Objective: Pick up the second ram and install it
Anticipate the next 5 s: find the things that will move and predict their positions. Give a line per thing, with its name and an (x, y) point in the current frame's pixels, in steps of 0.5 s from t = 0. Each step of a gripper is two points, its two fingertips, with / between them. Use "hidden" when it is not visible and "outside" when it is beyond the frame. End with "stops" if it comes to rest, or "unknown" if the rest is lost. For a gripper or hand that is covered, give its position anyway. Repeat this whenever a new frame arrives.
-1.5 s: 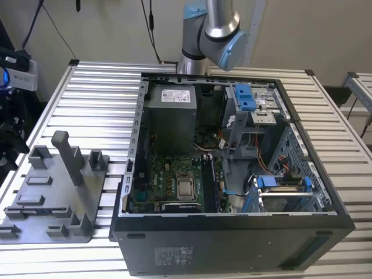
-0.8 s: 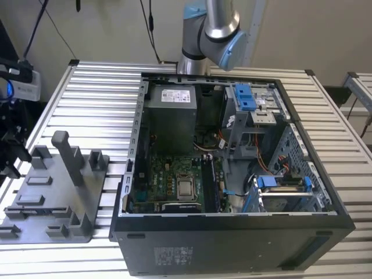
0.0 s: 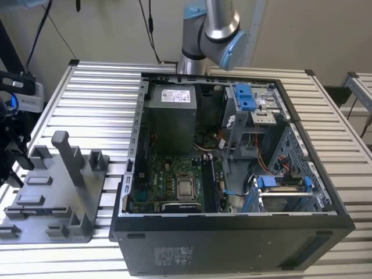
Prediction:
black two-finger gripper: (32, 168)/(21, 186) (33, 171)/(23, 189) (34, 174)/(24, 192) (36, 177)/(26, 195) (38, 181)/(28, 198) (40, 184)/(31, 201) (41, 187)/(33, 205) (43, 191)/(34, 208) (43, 194)/(35, 211) (44, 197)/(36, 214) (45, 200)/(37, 217)

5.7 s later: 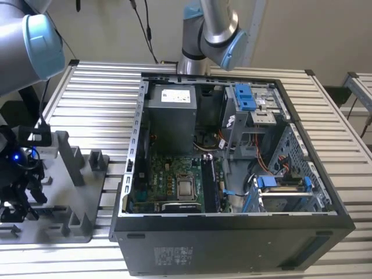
RAM stick: (37, 212) (37, 212) (37, 212) (37, 212) (37, 212) (36, 211) (35, 209) (34, 208) (33, 205) (29, 201) (26, 197)
black two-finger gripper: (45, 202)/(37, 219) (45, 202)/(37, 219) (44, 204)/(38, 217) (43, 206)/(39, 215) (42, 209)/(40, 213) (41, 208)/(39, 211) (40, 206)/(38, 209) (39, 205)/(37, 208) (38, 202)/(36, 205) (34, 198)/(32, 201) (31, 194)/(29, 197)

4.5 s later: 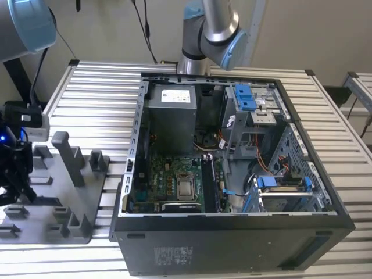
RAM stick: (29, 201) (26, 197) (23, 194) (21, 190) (17, 185) (13, 179) (8, 172) (4, 166) (1, 158) (0, 151) (0, 141)
black two-finger gripper: (34, 198)/(32, 201) (31, 194)/(29, 197) (29, 190)/(27, 193) (26, 186)/(24, 189) (22, 181)/(21, 184) (18, 175)/(16, 178) (13, 169)/(11, 172) (9, 162)/(7, 164) (6, 157)/(4, 160) outside outside

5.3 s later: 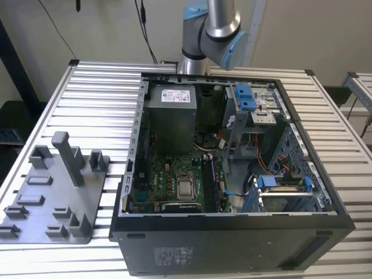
RAM stick: (0, 136) (0, 127) (0, 119) (0, 113) (0, 109) (0, 108) (0, 107) (0, 106) (5, 106) (12, 106) (23, 106)
black two-finger gripper: outside outside outside outside outside outside outside outside outside (13, 101)/(9, 105) (24, 101)/(20, 105)

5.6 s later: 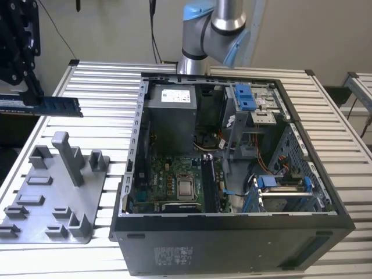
RAM stick: (37, 106) (50, 106) (63, 106) (77, 106) (90, 106) (103, 106) (117, 106) (131, 106) (144, 106) (158, 106) (172, 106)
black two-finger gripper: (37, 101)/(33, 105) (51, 101)/(47, 105) (64, 101)/(61, 105) (78, 102)/(74, 105) (91, 102)/(88, 105) (105, 102)/(102, 105) (118, 102)/(116, 106) (132, 103)/(130, 106) (146, 103)/(144, 106) (160, 103)/(158, 107) (174, 103)/(173, 107)

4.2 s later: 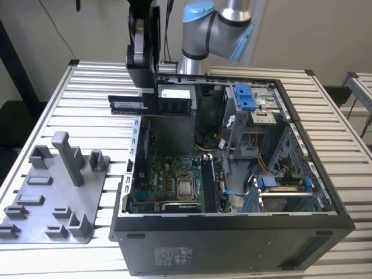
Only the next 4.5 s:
RAM stick: (150, 106) (164, 106) (178, 106) (192, 106) (205, 107) (219, 107) (232, 107) (240, 107) (241, 105) (239, 101)
black two-finger gripper: (151, 103)/(149, 106) (165, 103)/(164, 107) (179, 104)/(178, 107) (193, 104)/(193, 107) (207, 104)/(207, 108) (220, 104)/(221, 108) (233, 105)/(235, 108) (241, 105)/(242, 108) (242, 103)/(244, 107) (240, 99)/(242, 103)

